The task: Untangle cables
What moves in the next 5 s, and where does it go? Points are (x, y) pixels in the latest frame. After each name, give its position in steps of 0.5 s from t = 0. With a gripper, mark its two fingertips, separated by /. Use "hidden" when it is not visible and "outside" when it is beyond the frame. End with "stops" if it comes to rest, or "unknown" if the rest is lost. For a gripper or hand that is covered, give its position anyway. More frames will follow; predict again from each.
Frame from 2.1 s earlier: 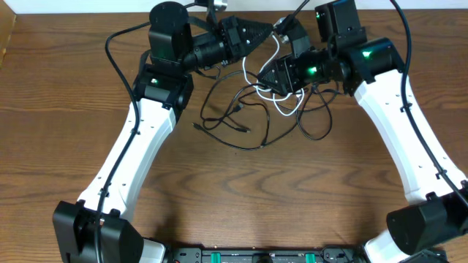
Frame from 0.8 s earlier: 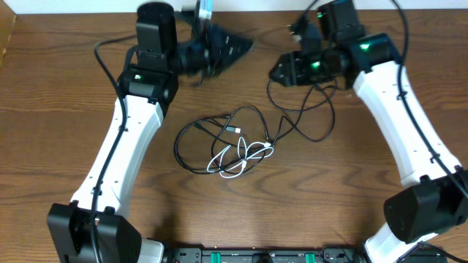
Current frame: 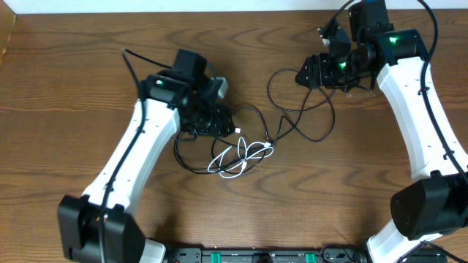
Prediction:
white cable: (240, 156) (243, 154) (246, 153) (280, 101) (284, 84) (282, 78) (290, 69) (301, 53) (347, 68) (344, 57) (344, 60)
long black cable: (276, 121) (277, 121) (278, 120) (278, 110) (282, 109) (283, 108) (283, 107) (285, 103) (290, 107) (287, 103) (289, 102)
short black cable: (228, 140) (229, 138) (230, 137) (249, 119) (268, 117) (267, 110) (272, 100) (287, 85) (320, 102) (322, 97) (325, 105)
robot's left gripper: (219, 131)/(235, 133) (226, 154)/(242, 155) (251, 140)/(252, 140) (289, 59)/(290, 59) (292, 45)/(293, 45) (270, 27)/(271, 27) (288, 18)/(288, 17) (271, 8)/(271, 7) outside (257, 45)/(258, 45) (306, 66)/(307, 66)
robot's right gripper: (297, 80)/(317, 81) (296, 82)/(316, 83) (295, 83)/(315, 83) (287, 86)/(304, 85) (274, 75)/(289, 74) (280, 67)/(292, 67) (260, 48)/(274, 49) (296, 38)/(312, 45) (345, 45)/(359, 52) (333, 22)/(337, 24) (336, 16)/(336, 16)

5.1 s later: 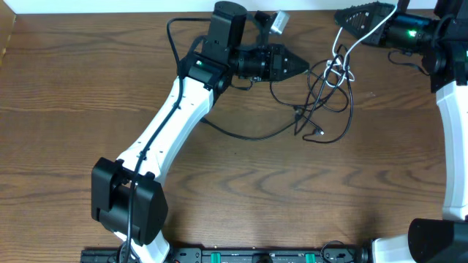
white cable: (344, 61) (344, 62) (345, 63) (345, 74) (343, 94) (342, 117) (345, 125) (351, 124) (356, 123) stops
long black cable: (290, 102) (290, 102) (290, 102) (292, 109) (295, 117) (299, 124) (302, 125) (304, 124) (305, 123) stops
short black cable: (326, 107) (326, 107) (327, 106) (328, 121) (330, 136) (335, 147) (339, 149) (341, 148) stops
robot's left gripper: (310, 65)/(311, 65) (326, 54)/(326, 54) (339, 46)/(340, 46) (315, 25)/(316, 24) (274, 65)/(275, 65) (243, 68)/(245, 68) (239, 70)/(241, 70) (239, 70)/(240, 71) (238, 70)/(240, 70) (266, 66)/(276, 69) (308, 88)/(324, 94)
robot's right gripper: (335, 17)/(335, 17) (335, 18)/(335, 18) (334, 20)/(334, 20) (334, 32)/(334, 33) (328, 50)/(356, 60) (323, 118)/(364, 117) (345, 132)/(386, 126) (367, 119)/(405, 116) (333, 66)/(365, 74) (353, 53)/(381, 67) (391, 65)/(420, 82)

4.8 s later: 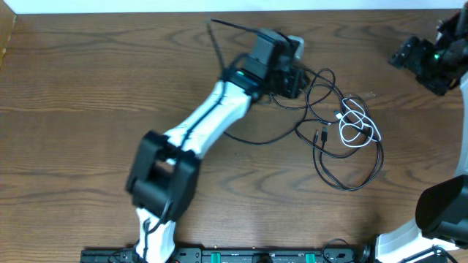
white cable: (357, 123) (357, 123) (358, 123) (355, 120) (325, 97) (296, 74) (279, 63) (275, 65) (270, 68) (296, 67) (317, 64)
long black cable: (309, 123) (309, 123) (309, 123) (303, 122) (272, 117) (242, 112) (223, 110) (221, 111) (219, 113) (223, 119) (226, 118)
short black cable: (344, 146) (344, 146) (344, 146) (339, 143) (313, 127) (287, 110) (271, 101) (270, 103) (268, 105) (285, 101) (301, 94)
robot's left gripper: (300, 78)/(313, 83) (312, 82)/(328, 89) (308, 88)/(321, 92) (319, 91)/(320, 91) (276, 41)/(277, 41) (271, 36)/(273, 37) (279, 42)/(281, 42) (281, 43)/(282, 43) (241, 24)/(243, 24) (172, 23)/(174, 23) (219, 45)/(220, 44)
robot's right gripper: (392, 61)/(419, 79) (388, 68)/(417, 84) (384, 68)/(413, 83) (381, 69)/(409, 83) (340, 68)/(368, 74) (293, 60)/(316, 61) (274, 41)/(296, 44) (268, 45)/(288, 53) (286, 70)/(287, 70) (313, 63)/(313, 63) (307, 69)/(307, 69)

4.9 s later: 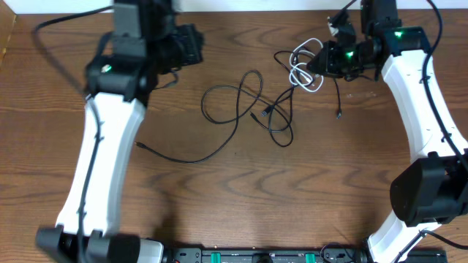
white cable: (306, 66) (361, 56) (414, 80) (411, 80) (410, 81) (333, 75) (255, 69) (257, 70) (251, 82) (272, 83) (289, 84)
long black cable: (225, 118) (231, 117) (269, 115) (269, 115) (269, 115) (246, 116) (223, 117) (223, 117) (222, 117) (211, 107) (197, 99)
short black cable: (294, 97) (331, 79) (396, 108) (392, 105) (392, 105) (336, 102) (280, 99) (280, 99) (279, 102) (309, 83) (339, 70)
robot's left gripper: (207, 38)/(208, 38) (237, 61)/(240, 61) (244, 71)/(254, 72) (316, 80)/(336, 99) (340, 83)/(356, 97) (282, 67)/(283, 67) (241, 50)/(242, 50) (246, 52)/(247, 53) (241, 51)/(243, 51) (166, 34)/(167, 34) (101, 33)/(103, 32)
robot's right gripper: (308, 68)/(308, 68) (382, 54)/(382, 54) (417, 59)/(417, 59) (414, 62)/(414, 62) (413, 64)/(413, 64) (391, 63)/(394, 64) (336, 60)/(351, 64) (270, 55)/(292, 61) (260, 69)/(263, 70) (310, 64)/(310, 64) (384, 64)/(384, 64)

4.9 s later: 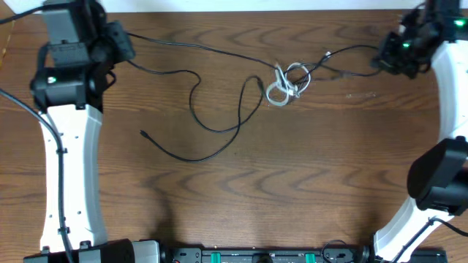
white cable: (289, 83) (290, 88) (281, 94) (272, 100) (272, 104) (274, 104) (274, 104) (275, 104) (283, 102) (320, 89) (357, 75)
long black cable: (203, 99) (174, 101) (156, 104) (137, 108) (148, 112) (159, 113) (159, 113) (159, 113) (157, 114) (151, 116) (145, 118)
short black cable: (333, 68) (360, 79) (367, 92) (374, 105) (367, 115) (360, 118) (360, 118) (360, 118) (362, 118) (372, 115) (382, 113)
robot's left gripper: (112, 33)/(113, 33) (59, 41)/(61, 41) (10, 40)/(12, 39) outside (79, 46)/(80, 45) (112, 43)/(113, 43) (111, 44)/(113, 44) (112, 44)/(113, 44) (83, 43)/(85, 42) (52, 57)/(53, 56) (26, 68)/(27, 67)
robot's right gripper: (376, 63)/(376, 63) (423, 71)/(423, 71) (450, 84)/(450, 84) (455, 89)/(455, 89) (398, 72)/(418, 84) (339, 64)/(365, 67) (281, 84)/(302, 84) (280, 104)/(295, 104) (288, 102)/(288, 102) (331, 72)/(331, 72) (366, 63)/(366, 63)

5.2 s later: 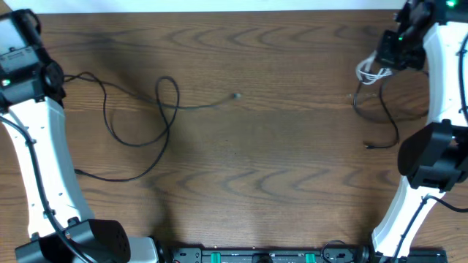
white cable: (371, 70) (359, 76) (346, 81) (333, 87) (338, 93) (341, 96) stops
long black cable: (143, 119) (149, 117) (155, 115) (161, 113) (161, 113) (161, 113) (160, 112) (155, 108) (152, 105) stops
short black cable: (386, 112) (382, 114) (377, 117) (373, 119) stops
robot's left gripper: (5, 79)/(6, 78) (66, 105)/(68, 104) (84, 145)/(111, 129) (99, 149)/(132, 128) (102, 142)/(134, 122) (101, 138)/(133, 117) (93, 130)/(126, 109) (82, 124)/(117, 101) stops
robot's right gripper: (383, 64)/(383, 64) (352, 65)/(352, 65) (346, 66)/(346, 66) (345, 67)/(346, 67) (345, 69)/(345, 70) (344, 73)/(344, 73) (338, 72)/(349, 74) (329, 73)/(355, 76) stops

